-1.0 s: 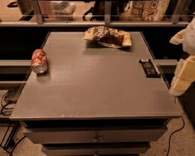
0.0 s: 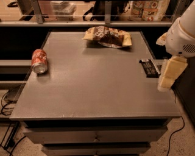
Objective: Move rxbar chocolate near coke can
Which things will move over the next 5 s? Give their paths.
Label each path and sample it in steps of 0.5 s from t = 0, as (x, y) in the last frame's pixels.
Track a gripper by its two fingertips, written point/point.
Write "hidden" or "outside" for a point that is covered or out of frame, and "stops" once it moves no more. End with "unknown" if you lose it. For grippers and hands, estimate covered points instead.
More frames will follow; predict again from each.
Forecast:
robot gripper with yellow fingers: (162, 89)/(158, 43) (154, 84)/(150, 41) (152, 79)/(148, 38) (151, 78)/(148, 38) (149, 77)/(146, 40) (149, 78)/(145, 43) (149, 79)/(144, 48) (150, 81)/(144, 55) (150, 83)/(144, 61) (149, 79)/(144, 63) (148, 75)/(144, 62)

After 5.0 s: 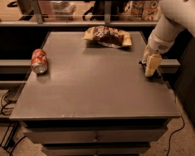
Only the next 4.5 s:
black rxbar chocolate bar: (150, 70) (142, 64) (126, 48) (125, 48) (114, 53) (97, 56) (77, 57) (64, 60) (56, 63) (57, 65)
robot gripper with yellow fingers: (148, 75)/(144, 62) (138, 54)/(136, 51) (125, 38)/(123, 36) (123, 38)/(121, 36) (113, 43)/(111, 41) (97, 46)/(96, 44) (79, 47)/(78, 44) (65, 50)/(64, 47) (56, 53)/(55, 50) (56, 56)/(54, 53)

